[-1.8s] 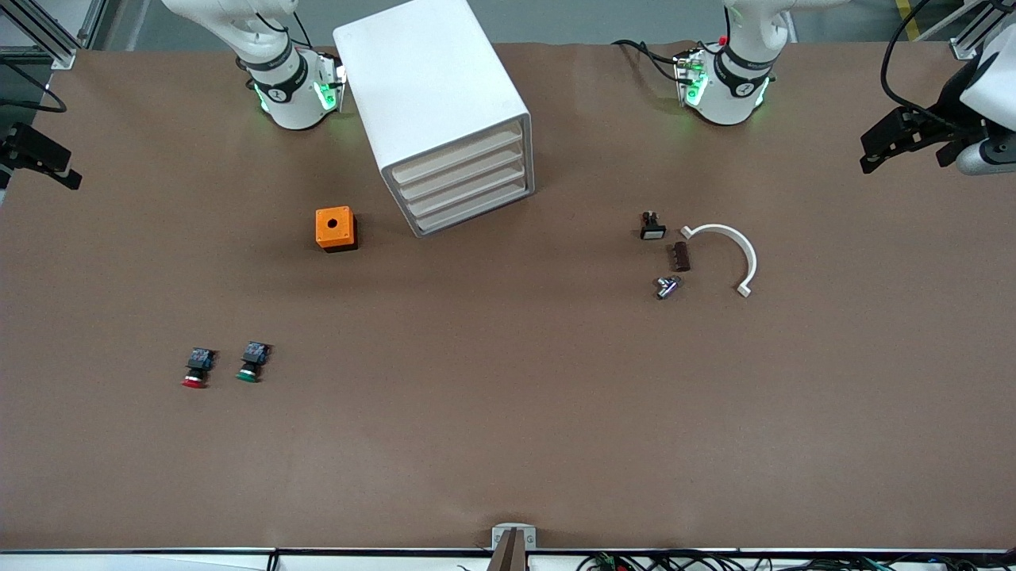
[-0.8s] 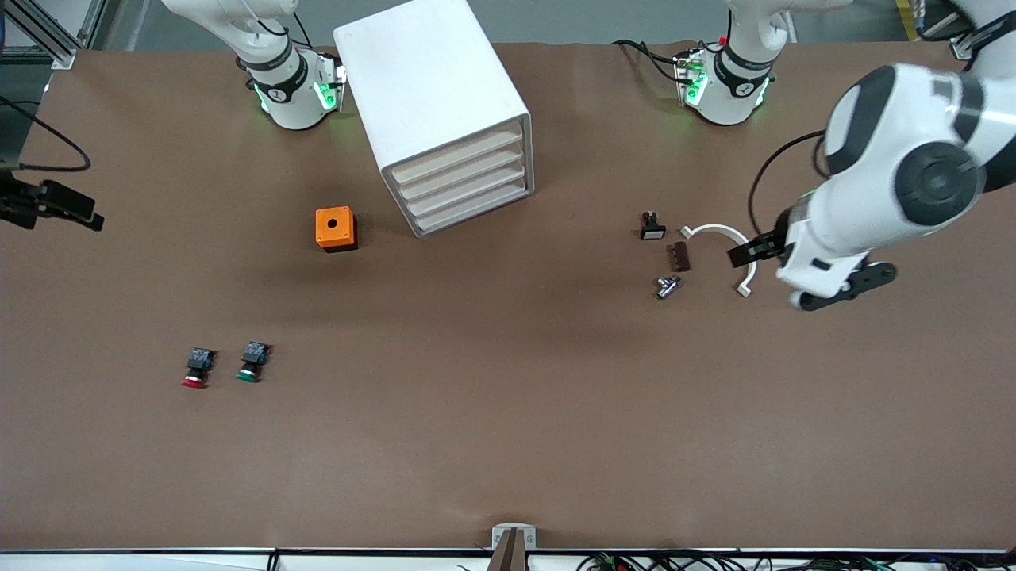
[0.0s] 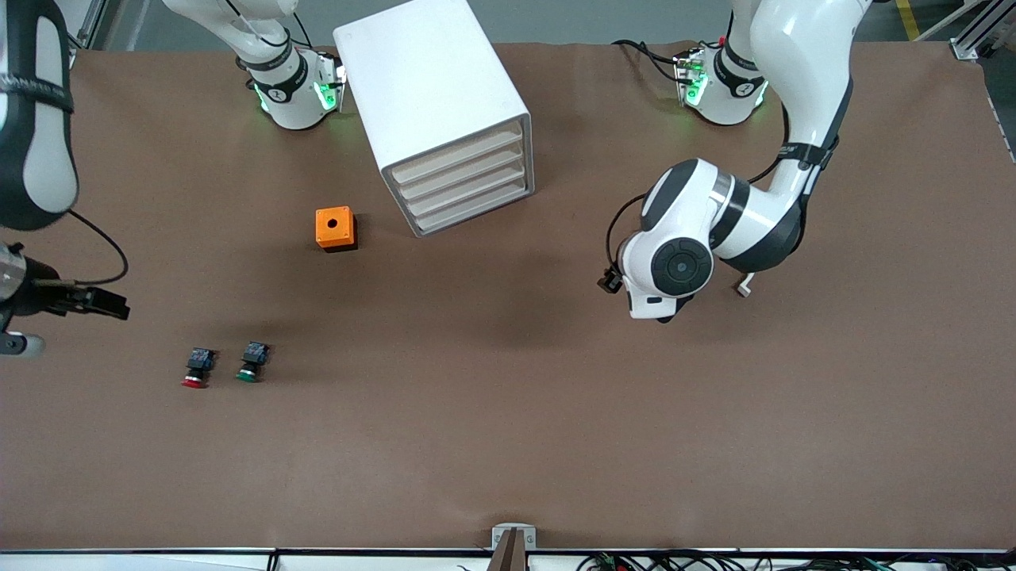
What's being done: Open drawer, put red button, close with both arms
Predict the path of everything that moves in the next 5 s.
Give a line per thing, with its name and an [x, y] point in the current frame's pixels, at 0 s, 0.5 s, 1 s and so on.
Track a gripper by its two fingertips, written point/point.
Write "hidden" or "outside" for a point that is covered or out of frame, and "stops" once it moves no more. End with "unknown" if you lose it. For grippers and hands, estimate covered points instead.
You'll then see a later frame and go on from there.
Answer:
red push button: [198, 368] [198, 368] [198, 368] [198, 368] [198, 368] [198, 368] [198, 368] [202, 361] [215, 335] [294, 283] [426, 230]
white drawer: [441, 128] [441, 128] [441, 128] [441, 128] [441, 128] [444, 134] [450, 147] [466, 183] [472, 193] stops
robot's left gripper: [609, 271]/[639, 234] [577, 261]/[593, 220] [531, 238]/[535, 196] [495, 218]/[490, 178] [473, 193]/[467, 168] [465, 179]/[460, 164] [470, 193]/[468, 188] [494, 237]/[493, 232] [504, 261]/[500, 244] [535, 299]/[527, 256] [605, 320]/[603, 269]
robot's right gripper: [67, 310]/[124, 313] [108, 360]/[158, 365] [145, 370]/[187, 378] [165, 358]/[205, 365] [173, 352]/[212, 359] [176, 353]/[215, 360] [178, 353]/[216, 359] [191, 356]/[208, 359] [188, 339]/[205, 345] [295, 256]/[313, 268] [450, 205]/[463, 221]

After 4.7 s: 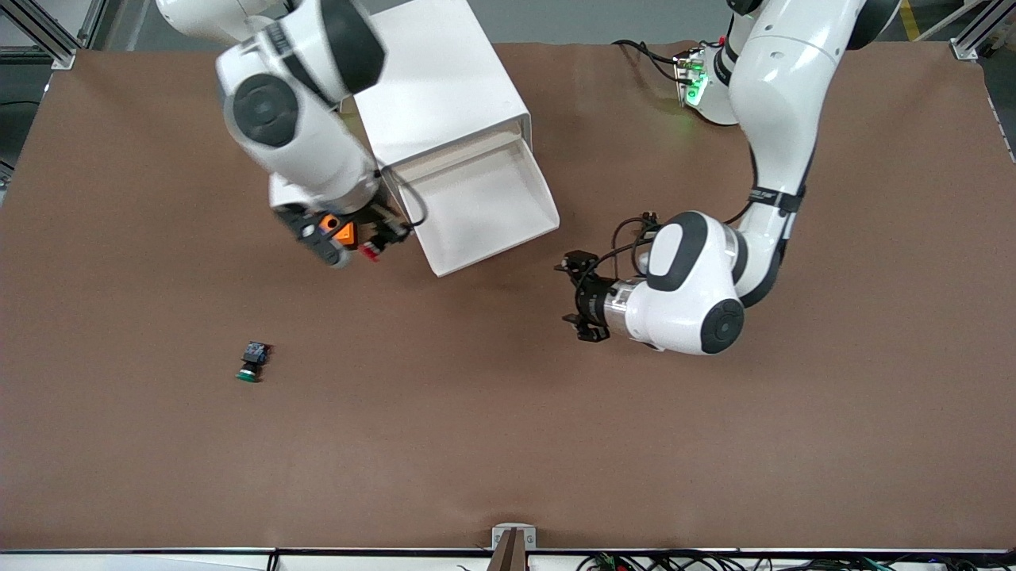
red push button: [379, 239] [473, 220] [492, 220] [504, 219] stops
robot's left gripper: [568, 315]/[560, 269] [653, 322]/[655, 270] [727, 313]/[751, 266] [790, 292]/[830, 258] [778, 282]/[824, 256] [725, 277]/[774, 259] [675, 277]/[722, 265] [622, 279]/[667, 264] [577, 268]/[619, 251] [531, 260]/[571, 243] [510, 251]/[551, 237]
robot's right gripper: [388, 219]/[404, 233] [484, 202]/[496, 218] [500, 211]/[510, 227] [510, 202]/[518, 218] [519, 207]/[527, 223] [503, 200]/[536, 230] [397, 260]/[448, 269] [160, 296]/[218, 291] [54, 268]/[112, 271] [40, 262]/[98, 265] [40, 251]/[101, 254]

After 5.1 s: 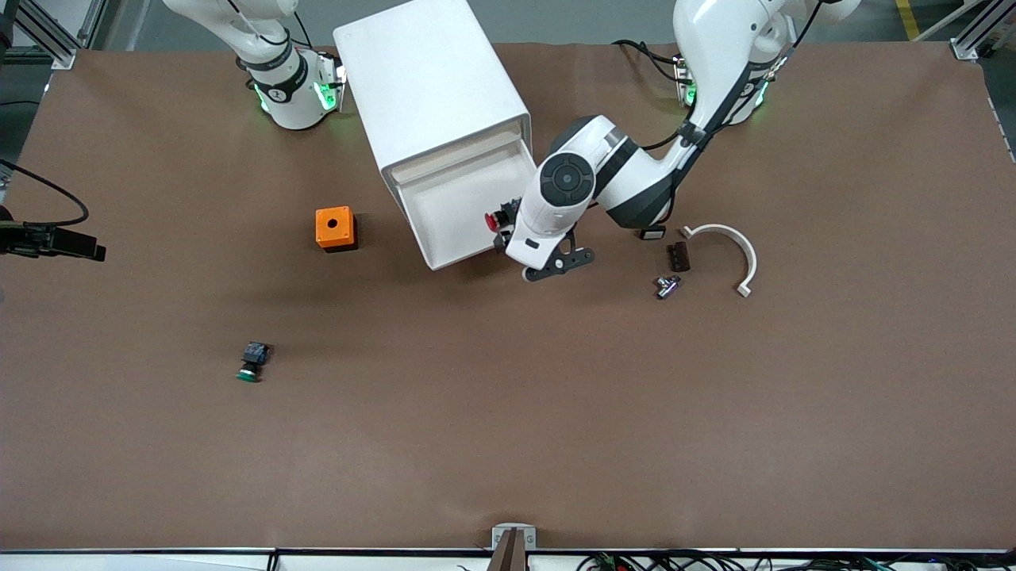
red push button: [506, 214] [490, 180] hidden hidden [479, 155] stops
white drawer: [470, 192] [454, 158] [441, 128] stops
robot's left gripper: [507, 248]/[548, 233] [482, 218]/[522, 205] [461, 188]/[500, 173] [462, 197]/[500, 180] [534, 265]/[571, 237] [634, 297]/[673, 266] [714, 288]/[758, 257] [778, 279]/[828, 253] [830, 259]/[888, 241] [840, 230]/[903, 216] [843, 207]/[910, 197]
robot's right gripper: [41, 251]/[101, 254] [38, 252]/[102, 253] [22, 253]/[87, 255] [1, 239]/[63, 242] outside/[52, 205] outside/[49, 200] outside/[41, 185] [0, 173]/[68, 169] [14, 163]/[83, 159] [17, 161]/[86, 158] [22, 157]/[89, 156]

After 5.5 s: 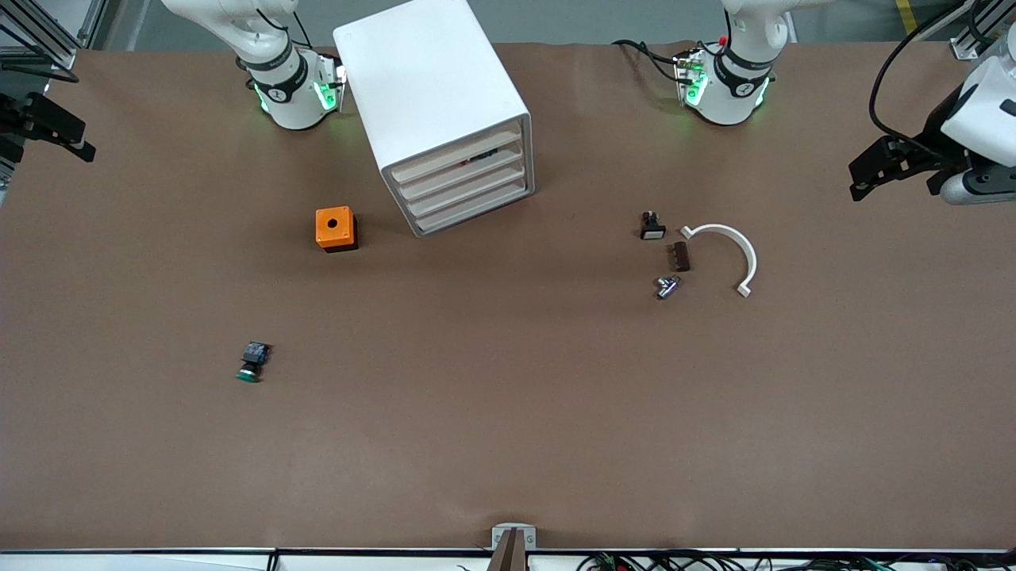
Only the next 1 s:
robot's left gripper: [855, 195]/[925, 189] [861, 167]/[931, 161] [851, 158]/[921, 153]

